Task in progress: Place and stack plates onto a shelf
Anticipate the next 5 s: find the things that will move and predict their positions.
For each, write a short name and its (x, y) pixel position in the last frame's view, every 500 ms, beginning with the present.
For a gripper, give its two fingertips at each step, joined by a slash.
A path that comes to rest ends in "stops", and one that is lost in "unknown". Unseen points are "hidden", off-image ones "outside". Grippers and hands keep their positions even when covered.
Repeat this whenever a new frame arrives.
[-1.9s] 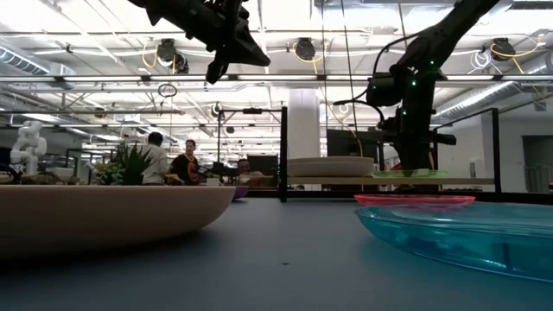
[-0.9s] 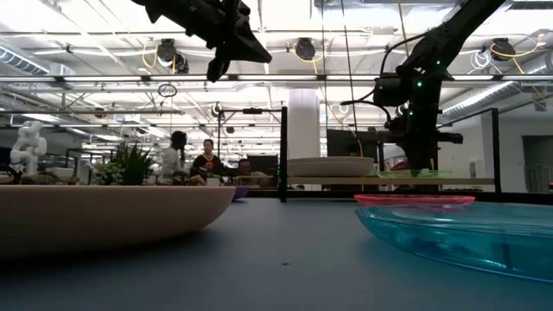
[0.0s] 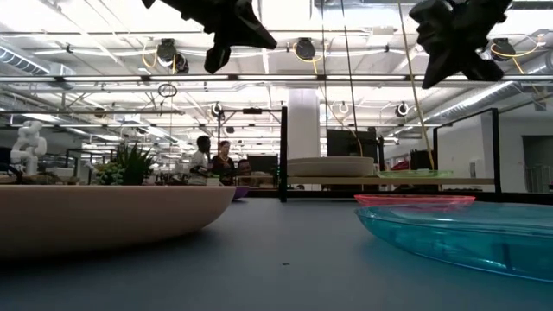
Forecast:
translucent pink plate: (415, 202) (415, 202) (415, 202) (415, 202) (414, 202) (413, 202) (396, 183) (365, 130) (346, 80) (338, 46) (343, 51)
robot's left gripper: (274, 46)/(274, 46) (268, 43)/(268, 42) (234, 62)/(234, 62) (212, 77)/(212, 77) (210, 74)/(210, 74) (209, 75)/(209, 74) (211, 76)/(211, 76) (212, 75)/(212, 75) (212, 43)/(212, 43) stops
robot's right gripper: (424, 90)/(424, 90) (421, 91)/(421, 91) (464, 114)/(470, 117) (444, 159)/(470, 169) (443, 201)/(468, 215) (453, 211)/(466, 219) (450, 204)/(450, 204) (411, 138)/(411, 138) (390, 90)/(390, 90) (377, 53)/(377, 53) (380, 51)/(380, 51)

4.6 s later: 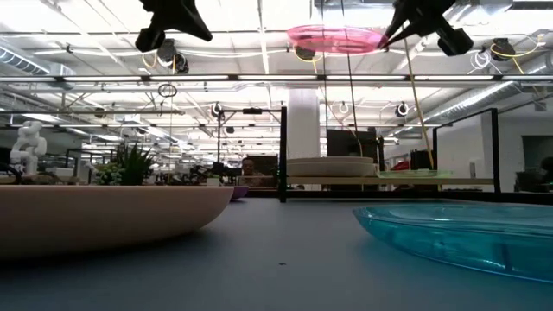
translucent pink plate: (337, 39) (344, 54) (351, 69) (360, 86) (372, 104) (385, 119) (397, 130) (406, 140) (413, 148) (417, 156) (414, 160)
robot's left gripper: (211, 40)/(211, 40) (211, 41)/(211, 41) (211, 43)/(211, 43) (210, 45)/(211, 45) stops
robot's right gripper: (378, 50)/(378, 50) (381, 52)/(381, 52) (387, 67)/(387, 67) (394, 99)/(394, 99) (403, 112)/(403, 112) (419, 127)/(419, 127) (432, 135)/(432, 135) (438, 144)/(438, 144) (442, 153)/(442, 153) (447, 159)/(447, 159) (441, 163)/(441, 163)

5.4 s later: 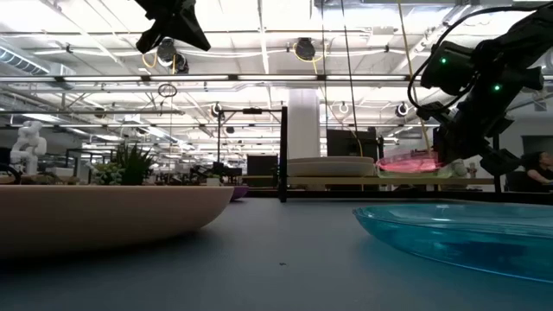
robot's left gripper: (209, 49)/(209, 49) (209, 49)/(209, 49) (209, 50)/(209, 50) (209, 50)/(209, 50) (206, 52)/(206, 52) (190, 50)/(190, 50) (175, 63)/(175, 63) (143, 86)/(151, 76) (100, 114)/(112, 99) (91, 138)/(98, 107) (99, 182)/(98, 161)
robot's right gripper: (442, 165)/(442, 165) (442, 166)/(442, 166) (442, 165)/(442, 166) (438, 160)/(444, 166) (428, 142)/(435, 149) (411, 120)/(418, 129) (402, 84)/(408, 94) (398, 59)/(403, 71) (398, 53)/(404, 67) (396, 42)/(401, 56) (396, 41)/(401, 56)

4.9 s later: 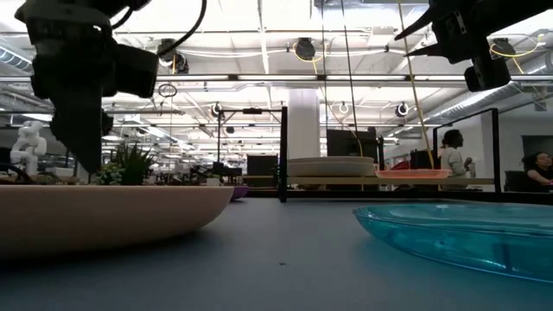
opaque peach plate: (91, 219) (91, 219) (94, 220) (120, 158) (179, 38) (223, 8) (253, 1) (273, 21) (272, 22) (274, 20) (276, 18)
robot's left gripper: (96, 173)/(95, 150) (100, 212)/(95, 196) (91, 215)/(89, 209) (116, 181)/(116, 181) (172, 92)/(173, 91) (216, 37)/(217, 35) (232, 26)/(232, 26) (233, 40)/(233, 40) (231, 41)/(231, 40) (230, 40)/(231, 40) (232, 33)/(233, 31)
robot's right gripper: (396, 41)/(401, 56) (396, 40)/(401, 55) (397, 43)/(402, 58) (396, 45)/(401, 60) outside/(369, 5) outside outside outside outside (318, 1)/(318, 1) outside/(318, 2)

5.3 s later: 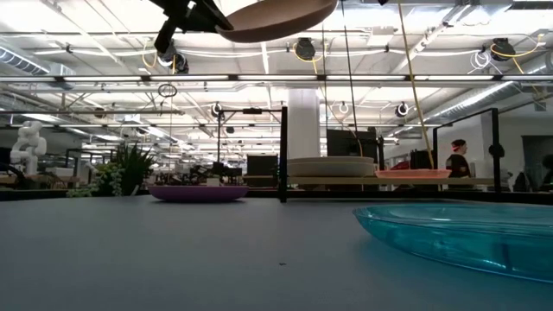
opaque peach plate: (277, 17) (279, 20) (283, 17) (313, 6) (326, 18) (339, 31) (348, 52) (348, 88) (339, 122) (330, 148) (329, 156)
robot's left gripper: (232, 29)/(234, 27) (232, 29)/(233, 27) (234, 26)/(242, 11) (219, 27)/(230, 2) (209, 42)/(219, 19) (196, 65)/(208, 44) (190, 87)/(203, 66) (198, 79)/(210, 57) stops
robot's right gripper: (314, 2)/(320, 7) (318, 7)/(319, 7) (321, 16)/(322, 16) (350, 19)/(350, 19) (385, 26)/(385, 26) (388, 51)/(388, 51) (379, 60)/(379, 60) (386, 89)/(386, 89) (383, 129)/(383, 129) (368, 152)/(368, 152) (364, 156)/(368, 158)

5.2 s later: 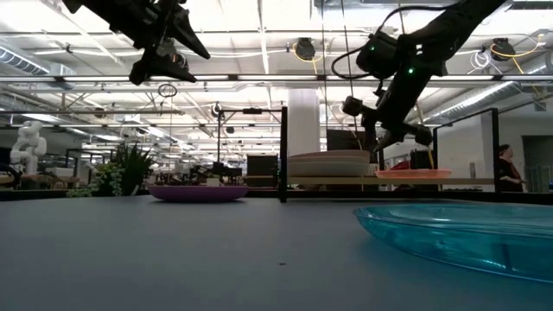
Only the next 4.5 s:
translucent blue plate: (480, 238) (480, 238) (480, 238) (480, 238) (480, 238) (480, 238) (480, 238) (480, 238) (480, 238) (470, 244)
robot's left gripper: (197, 80)/(209, 58) (197, 77)/(209, 53) (196, 72)/(206, 46) (182, 70)/(191, 40) (173, 64)/(185, 30) (164, 72)/(178, 36) (169, 65)/(183, 25) (168, 46)/outside (174, 41)/outside (174, 42)/outside
robot's right gripper: (364, 151)/(371, 154) (371, 125)/(380, 129) (361, 97)/(369, 105) (424, 74)/(431, 87) (482, 54)/(487, 72) (496, 54)/(505, 90) (514, 128)/(536, 174) (550, 189)/outside (550, 207)/outside outside

